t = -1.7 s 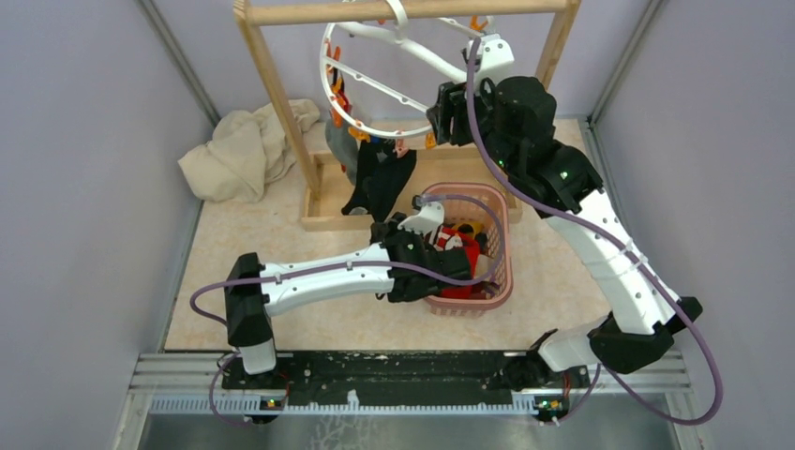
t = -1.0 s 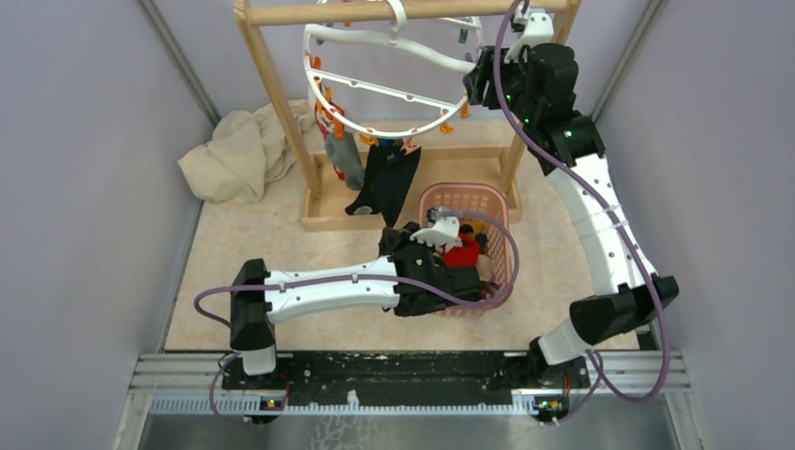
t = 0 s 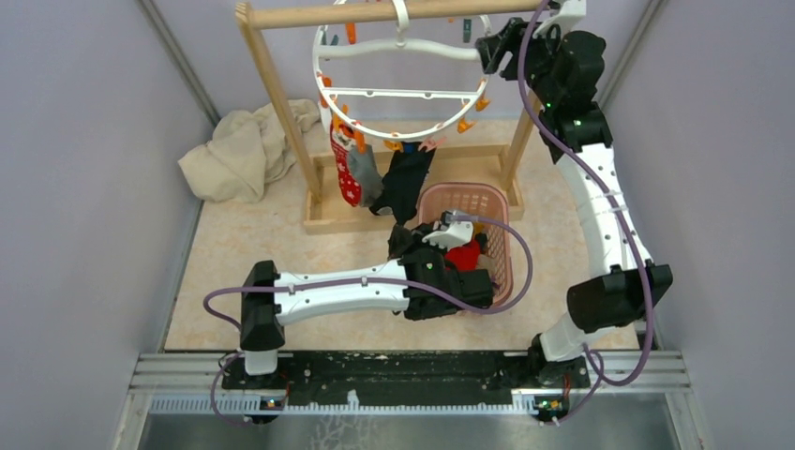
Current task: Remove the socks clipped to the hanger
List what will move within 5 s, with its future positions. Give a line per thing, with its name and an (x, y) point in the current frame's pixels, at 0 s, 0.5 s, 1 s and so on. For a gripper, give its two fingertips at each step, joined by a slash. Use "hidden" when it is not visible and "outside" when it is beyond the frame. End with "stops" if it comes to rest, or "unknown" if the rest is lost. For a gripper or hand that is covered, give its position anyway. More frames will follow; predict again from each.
plain black sock: (409, 185) (415, 196) (422, 207) (427, 216) (426, 216) (424, 217) (423, 219) (421, 219) (416, 220) stops
white round clip hanger: (401, 66) (408, 69) (415, 71) (421, 73) (422, 73) (412, 72) (393, 72) (389, 73) (392, 74) (399, 75) (403, 76)
black patterned sock: (391, 179) (387, 180) (383, 181) (379, 181) (379, 181) (377, 183) (374, 186) (373, 187) (369, 189) (368, 190) (363, 194)
grey sock: (364, 170) (360, 166) (355, 162) (352, 159) (352, 159) (344, 163) (334, 169) (334, 170) (332, 169) (333, 167) (333, 156)
red patterned sock: (345, 163) (348, 150) (351, 136) (353, 126) (354, 126) (340, 135) (320, 151) (322, 149) (323, 149) (327, 148) (337, 128)
robot's left gripper: (397, 227)/(398, 228) (404, 232)/(404, 232) (422, 249)/(422, 249) (440, 261)/(440, 261) (440, 259)/(440, 259) (436, 265)/(436, 265) (434, 268)/(434, 268) (437, 270)/(437, 270) (429, 274)/(429, 274) (436, 281)/(436, 281) (430, 274)/(430, 274)
robot's right gripper: (479, 40)/(507, 40) (498, 64)/(529, 58) (459, 135)/(476, 120) (451, 156)/(465, 138) (441, 164)/(451, 149) (418, 172)/(426, 155) (414, 163)/(424, 145) (409, 168)/(416, 143) (409, 173)/(412, 147) (422, 167)/(434, 143) (443, 175)/(459, 150)

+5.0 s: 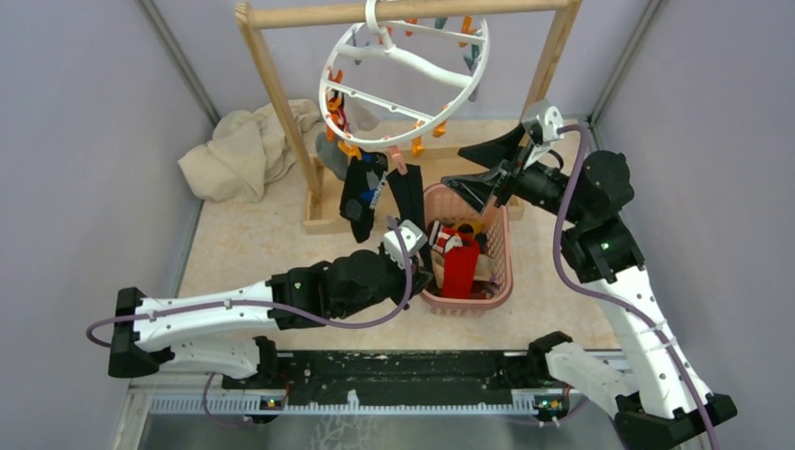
white round clip hanger: (404, 76) (395, 76) (402, 76) (404, 76) (404, 76) (402, 76) (398, 76) (394, 77) (391, 77) (386, 77) (380, 76)
grey sock: (333, 155) (335, 168) (332, 167) (336, 164) (337, 164) (335, 164) (331, 168) (329, 165) (328, 168) (325, 170) (318, 166)
red patterned sock: (338, 127) (330, 140) (334, 134) (338, 134) (338, 134) (336, 134) (331, 139) (328, 139) (326, 147) (321, 149) (315, 142)
robot's left gripper: (432, 275)/(432, 275) (436, 279)/(436, 279) (435, 280)/(435, 280) (434, 287)/(434, 287) (435, 289)/(435, 289) (435, 289)/(435, 289) (434, 290)/(434, 290) (434, 290)/(434, 290) (434, 291)/(434, 291) (433, 292)/(433, 292) (417, 279)/(419, 283)
robot's right gripper: (442, 176)/(457, 151) (429, 182)/(437, 157) (415, 174)/(423, 154) (401, 175)/(408, 153) (394, 165)/(403, 143) (388, 160)/(396, 136) (385, 159)/(392, 133) (385, 155)/(388, 139) (383, 158)/(388, 131) (381, 160)/(385, 133) (391, 187)/(397, 161)

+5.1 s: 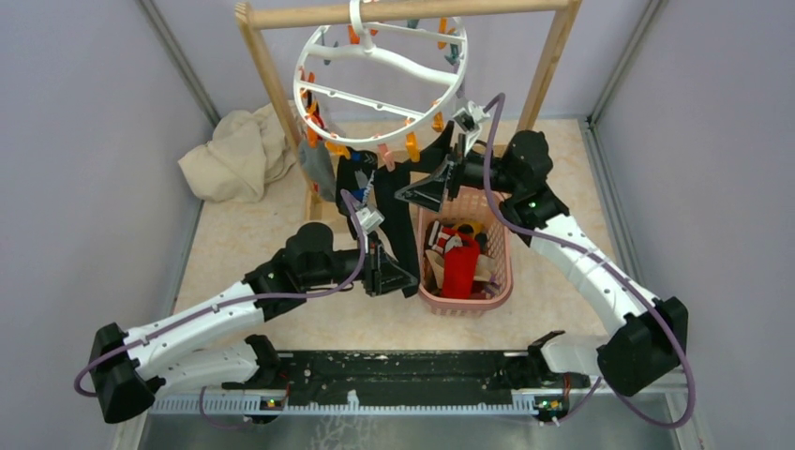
robot's left gripper: (415, 277)/(417, 280) (414, 274)/(416, 278) (410, 270)/(418, 282) (390, 257)/(402, 276) (381, 233)/(396, 251) (375, 203)/(390, 222) (378, 185)/(393, 205) (382, 170)/(396, 190) (387, 160)/(402, 181) (383, 159)/(399, 182) (355, 157)/(374, 186)
robot's right gripper: (395, 193)/(400, 166) (398, 237)/(404, 217) (391, 252)/(391, 247) (391, 248)/(391, 247) (395, 248)/(395, 247) (395, 247)/(395, 247) (394, 248)/(394, 248) (394, 249)/(394, 249) (394, 249)/(394, 249) (395, 253)/(395, 253) (394, 268)/(394, 267)

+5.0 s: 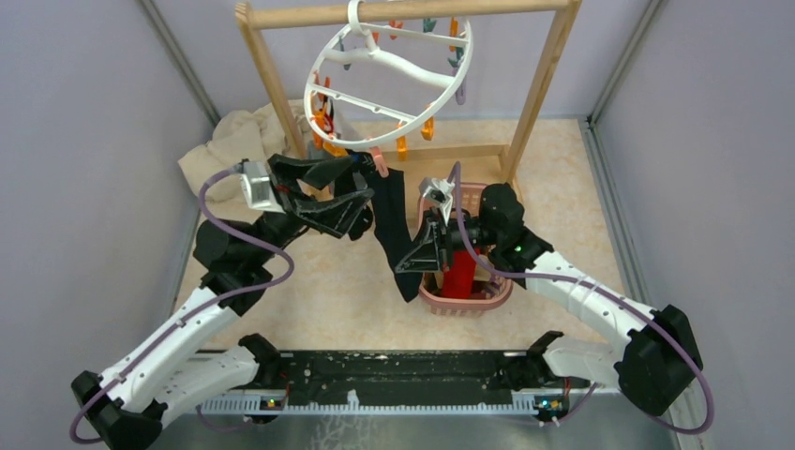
plain black sock: (395, 232) (394, 232) (393, 233) (391, 234) (390, 234) (390, 234) (390, 234) (394, 256) (411, 248) (438, 232) (455, 235)
white round clip hanger: (389, 78) (387, 78) (386, 78) (386, 78) (385, 78) (385, 78) (385, 78) (382, 77) (377, 76) (371, 73) (382, 71)
grey sock: (324, 159) (322, 160) (321, 160) (322, 160) (322, 160) (321, 160) (320, 160) (317, 158) (314, 156) (309, 152) (322, 145)
red patterned sock: (324, 131) (321, 131) (320, 132) (320, 132) (319, 132) (319, 132) (318, 132) (313, 129) (309, 127) (302, 121) (317, 114)
robot's left gripper: (351, 157)/(371, 186) (373, 170)/(391, 194) (367, 154)/(386, 178) (370, 146)/(386, 167) (378, 143)/(390, 162) (375, 140)/(387, 160) (378, 140)/(387, 156) (382, 141)/(385, 147) (384, 141)/(387, 147) (383, 144)/(387, 149) (398, 136)/(403, 140)
robot's right gripper: (394, 268)/(394, 267) (393, 268)/(393, 267) (391, 268)/(391, 267) (389, 268)/(389, 268) (389, 267)/(389, 267) (388, 267)/(388, 267) (388, 268)/(387, 267) (388, 271)/(388, 270) (390, 270)/(390, 270) (423, 222)/(423, 222) (453, 217)/(454, 217)

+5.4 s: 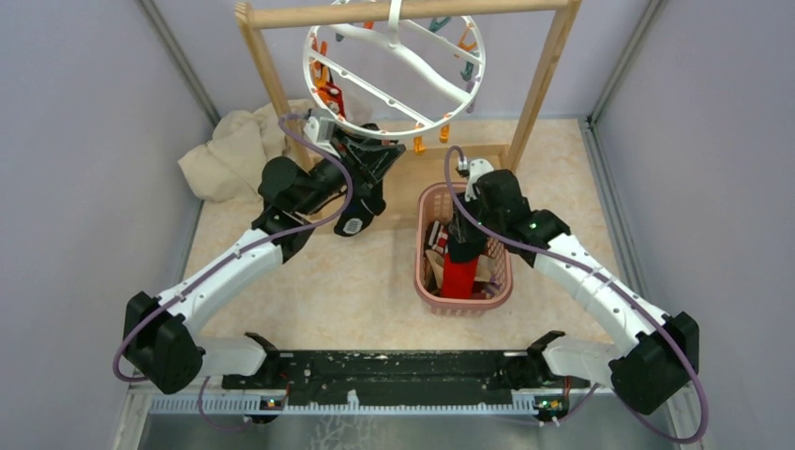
white round clip hanger: (394, 70) (411, 71) stops
black patterned sock: (361, 184) (361, 187) (362, 188) (371, 189) (383, 191) (389, 192) stops
grey sock: (333, 140) (346, 138) (347, 140) (347, 148) (354, 158) (357, 165) (361, 171) (363, 173) (359, 170) stops
red patterned sock: (332, 109) (355, 108) (353, 112) (348, 120) (350, 131) (348, 142) (345, 154) (348, 158) (347, 155) stops
robot's left gripper: (397, 139)/(404, 145) (390, 152)/(404, 163) (374, 162)/(389, 175) (357, 175)/(374, 187) (353, 180)/(370, 192) (350, 180)/(369, 192) (351, 184)/(370, 196) (366, 211)/(384, 223) (369, 212)/(388, 221) (375, 209)/(394, 219) (382, 212)/(399, 221)
robot's right gripper: (451, 228)/(460, 224) (444, 233)/(468, 225) (450, 223)/(474, 214) (450, 230)/(455, 229) (450, 259)/(457, 256) (443, 259)/(462, 252) (439, 231)/(470, 216) (442, 235)/(470, 221) (443, 236)/(469, 223) stops

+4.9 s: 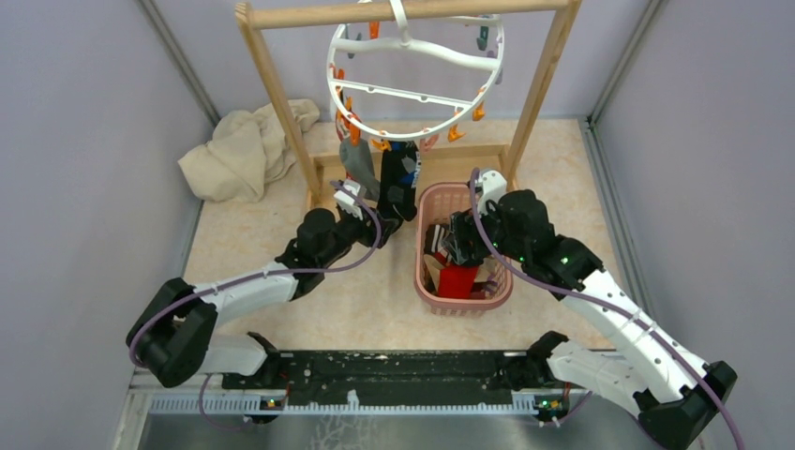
robot's left gripper: (380, 211)/(398, 220) (380, 223)/(397, 231) (390, 225)/(390, 225) (378, 222)/(393, 230) (366, 223)/(391, 240) (362, 220)/(381, 233) (369, 220)/(386, 232) (381, 215)/(381, 215) (384, 217)/(384, 217) (384, 227)/(384, 227) (385, 228)/(385, 228)
robot's right gripper: (443, 242)/(469, 228) (443, 242)/(469, 228) (443, 242)/(469, 228) (443, 243)/(468, 229) (446, 248)/(472, 234) (443, 254)/(468, 239) (442, 255)/(466, 240) (442, 255)/(465, 241) (441, 249)/(463, 236) (435, 231)/(452, 218) (420, 214)/(440, 200)

